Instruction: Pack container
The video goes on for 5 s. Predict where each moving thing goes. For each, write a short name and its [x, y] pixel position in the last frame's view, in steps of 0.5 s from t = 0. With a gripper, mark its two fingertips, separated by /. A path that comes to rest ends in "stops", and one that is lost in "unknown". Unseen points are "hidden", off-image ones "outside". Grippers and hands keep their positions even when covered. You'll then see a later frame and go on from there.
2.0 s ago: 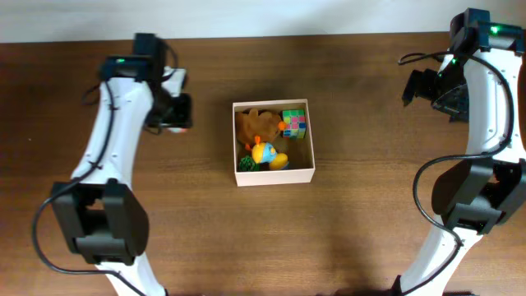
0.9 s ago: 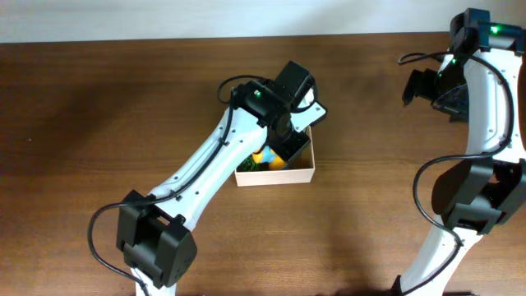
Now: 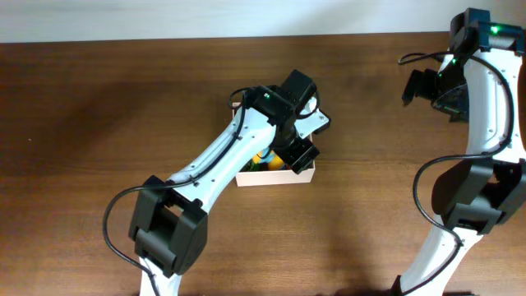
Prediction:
robot's left gripper: [288, 146]/[309, 167] [287, 144]/[310, 166] [210, 81]/[253, 96] [131, 83]/[178, 83] [132, 82]/[179, 83] [130, 82]/[178, 82] [111, 106]/[164, 102] [152, 151]/[197, 149] [133, 200]/[179, 193] [136, 204]/[181, 197] [124, 199]/[171, 190]

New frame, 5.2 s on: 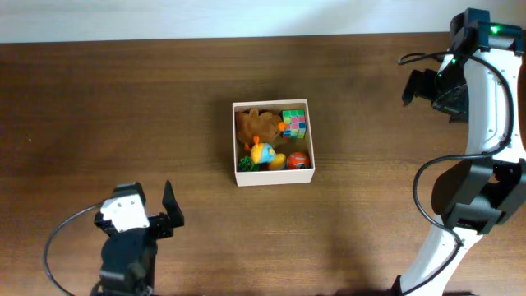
robot's left gripper: [121, 192]/[167, 183] [122, 194]/[166, 186] [132, 196]/[174, 191] stops
robot's right gripper: [406, 104]/[445, 119] [406, 104]/[445, 119] [406, 104]/[446, 119] [406, 104]/[445, 119] [406, 104]/[446, 119] [406, 103]/[446, 118] [424, 79]/[474, 96] [401, 80]/[454, 89] [391, 127]/[438, 133] [383, 158]/[428, 161] [371, 184]/[414, 181]

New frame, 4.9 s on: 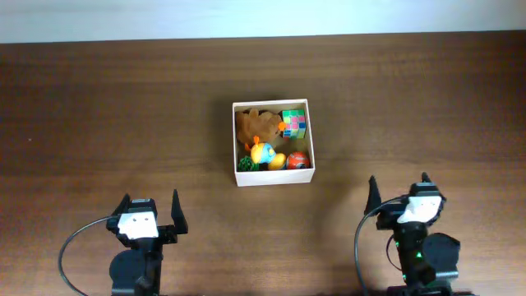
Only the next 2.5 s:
robot's right gripper: [373, 178]/[417, 176] [372, 189]/[416, 186] stops

